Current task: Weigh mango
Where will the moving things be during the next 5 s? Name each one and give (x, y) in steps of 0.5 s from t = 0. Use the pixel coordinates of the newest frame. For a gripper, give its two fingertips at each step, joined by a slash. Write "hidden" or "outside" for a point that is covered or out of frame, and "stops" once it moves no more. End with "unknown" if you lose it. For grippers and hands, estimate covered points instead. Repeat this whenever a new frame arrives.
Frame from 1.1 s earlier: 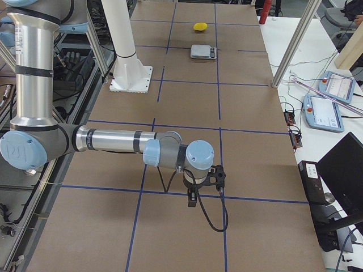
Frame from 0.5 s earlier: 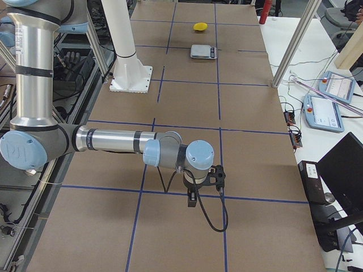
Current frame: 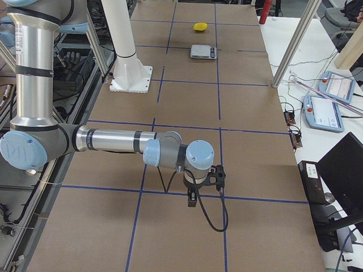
yellow mango: (200, 27) (200, 27) (200, 27) (200, 27) (200, 27) (201, 27) (205, 33) (206, 38) (206, 44) stops
right gripper: outside (204, 14)/(204, 10) (203, 21)/(203, 17) (201, 27)/(201, 23) (201, 29)/(201, 25) (202, 30)/(202, 26) (206, 36)/(206, 32) (208, 40)/(208, 36) (208, 44)/(208, 39) outside outside

